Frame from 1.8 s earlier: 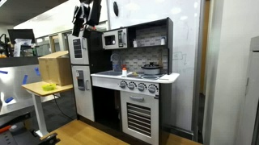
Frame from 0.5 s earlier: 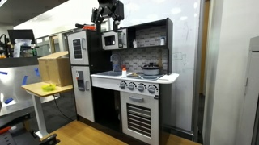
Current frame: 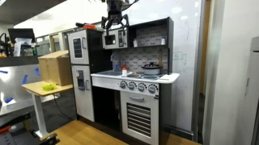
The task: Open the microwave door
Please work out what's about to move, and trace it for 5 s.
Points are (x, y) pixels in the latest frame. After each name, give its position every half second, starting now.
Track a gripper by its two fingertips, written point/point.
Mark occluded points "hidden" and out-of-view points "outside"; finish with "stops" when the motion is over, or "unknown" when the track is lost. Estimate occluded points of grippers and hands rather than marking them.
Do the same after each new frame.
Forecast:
black robot gripper: (107, 36)/(124, 35) (108, 36)/(125, 34) (110, 39)/(126, 34) (103, 48)/(115, 43) (101, 50)/(113, 46) (103, 49)/(113, 45) (106, 48)/(115, 44) (111, 45)/(121, 42) (113, 40)/(124, 36) (116, 39)/(125, 35) (118, 39)/(125, 35)

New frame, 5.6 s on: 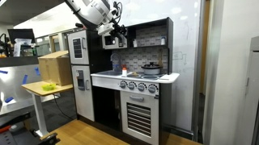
silver toy microwave door: (114, 39) (114, 39) (114, 39) (112, 38) (109, 38) (107, 38) stops
black robot gripper: (121, 39)/(125, 36) (121, 39)/(125, 37) (121, 39)/(124, 38) (115, 41)/(119, 39) (110, 42)/(113, 40) (104, 44)/(108, 40) (98, 46)/(100, 40) (97, 46)/(98, 40) (95, 40)/(96, 34) (89, 26)/(91, 24) (87, 21)/(88, 20)

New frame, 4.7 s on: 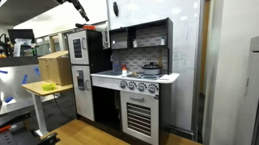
silver toy microwave door: (106, 38) (106, 38) (106, 38) (106, 38) (106, 38) (106, 38) (106, 38) (105, 38) (101, 38) (97, 38) (95, 38)
black robot gripper: (87, 21)/(89, 20) (87, 21)/(88, 20) (94, 13)/(96, 12) (98, 14)/(99, 14) (107, 18)/(108, 18) (112, 21)/(114, 22) (113, 24)/(117, 26) (107, 28)/(111, 30) (98, 28)/(103, 29) (88, 27)/(94, 28) (84, 27)/(90, 28)

